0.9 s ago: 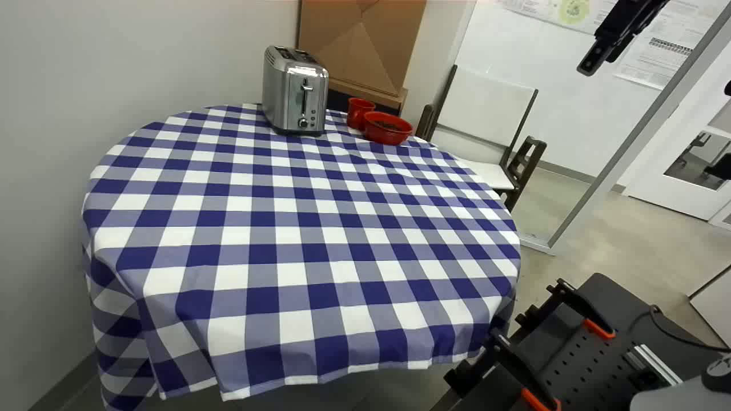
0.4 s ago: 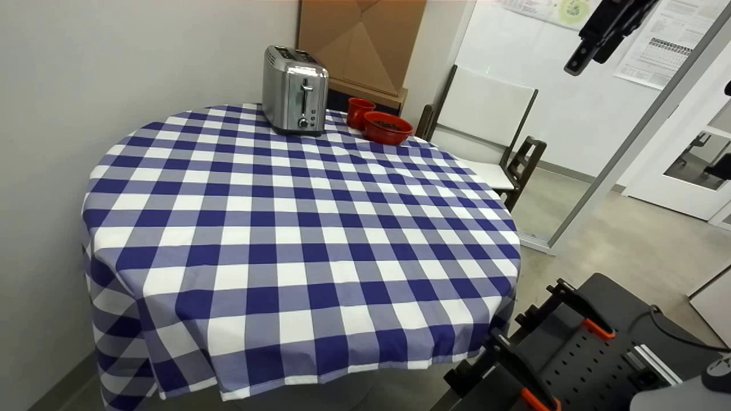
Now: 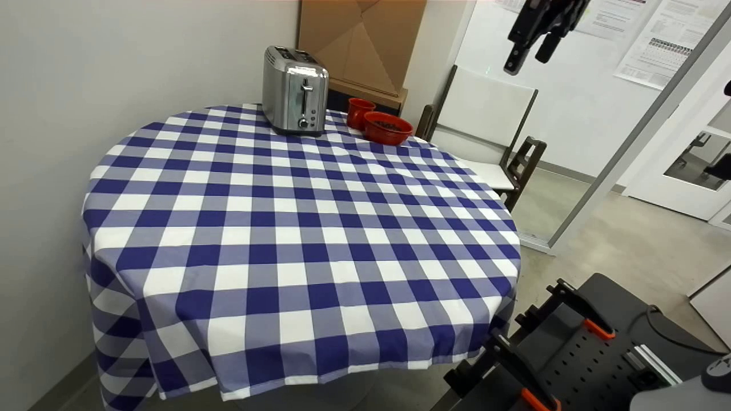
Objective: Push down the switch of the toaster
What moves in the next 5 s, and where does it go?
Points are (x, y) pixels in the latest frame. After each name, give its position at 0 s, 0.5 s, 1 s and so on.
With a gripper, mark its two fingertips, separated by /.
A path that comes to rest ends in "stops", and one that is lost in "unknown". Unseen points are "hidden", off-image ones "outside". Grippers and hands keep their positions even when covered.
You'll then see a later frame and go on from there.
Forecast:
toaster lever switch: (307, 88) (307, 88) (307, 88) (307, 88) (307, 88) (307, 88) (307, 89) (307, 91) (306, 105) (305, 114) (305, 113)
gripper: (538, 59)/(509, 71) (463, 39)/(432, 49) (405, 27)/(370, 31) (366, 37)/(349, 39) (338, 48)/(338, 48) (323, 60)/(322, 60) (312, 69)/(312, 69) (311, 87)/(311, 87) (310, 101)/(310, 101) (310, 110)/(309, 110) (321, 113)/(311, 115)

